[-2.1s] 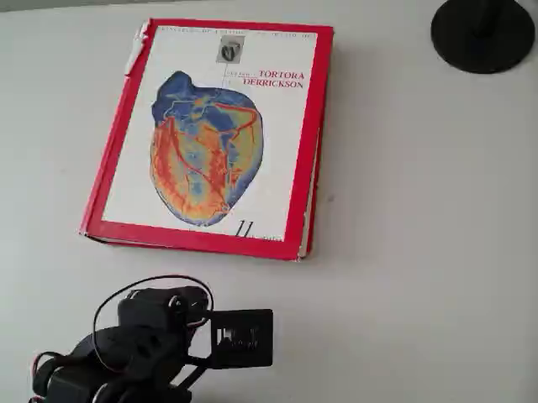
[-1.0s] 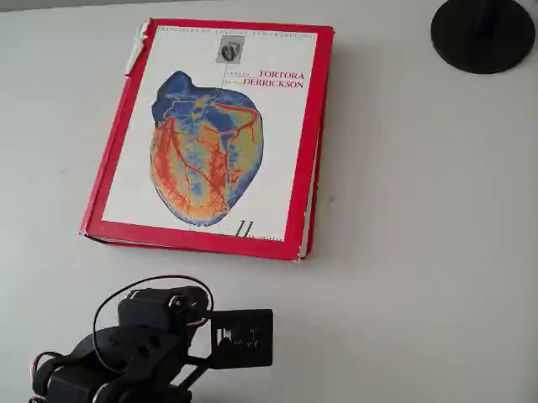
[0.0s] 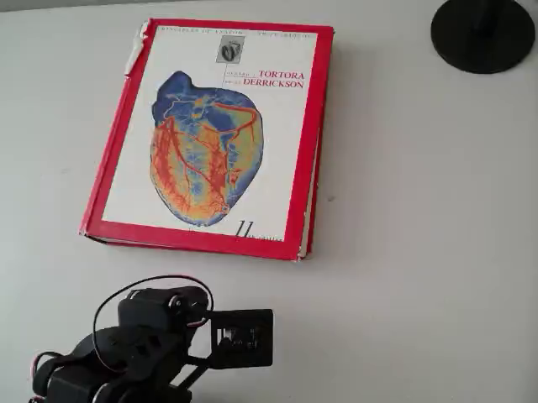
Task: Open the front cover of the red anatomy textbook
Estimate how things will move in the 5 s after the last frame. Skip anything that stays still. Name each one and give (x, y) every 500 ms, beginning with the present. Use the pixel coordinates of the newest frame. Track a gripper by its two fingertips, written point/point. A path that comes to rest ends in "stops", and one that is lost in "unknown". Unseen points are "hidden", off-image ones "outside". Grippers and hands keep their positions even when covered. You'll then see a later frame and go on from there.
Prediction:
red anatomy textbook's front cover: (214, 136) (214, 136) (214, 136) (214, 136) (214, 136) (214, 136) (213, 134) (206, 119) (147, 96) (98, 92) (67, 96)
black robot gripper: (200, 290)/(205, 299) (202, 285)/(207, 294) (231, 259)/(235, 272) (242, 232)/(248, 258) (256, 236)/(261, 264) (263, 227)/(267, 258) (259, 224)/(263, 255) (238, 197)/(242, 231) (132, 143)/(143, 187) outside outside

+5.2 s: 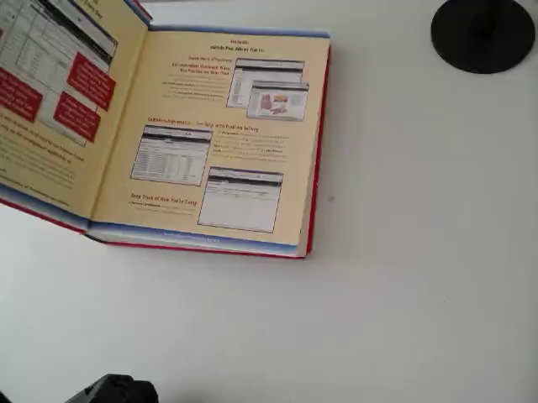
red anatomy textbook's front cover: (52, 97) (52, 113) (54, 125) stops
black robot gripper: outside outside outside (103, 128)/(138, 202) (142, 200)/(168, 237) (188, 275)/(201, 281) (203, 290)/(210, 298) (206, 293)/(211, 300) (202, 290)/(208, 298) stops

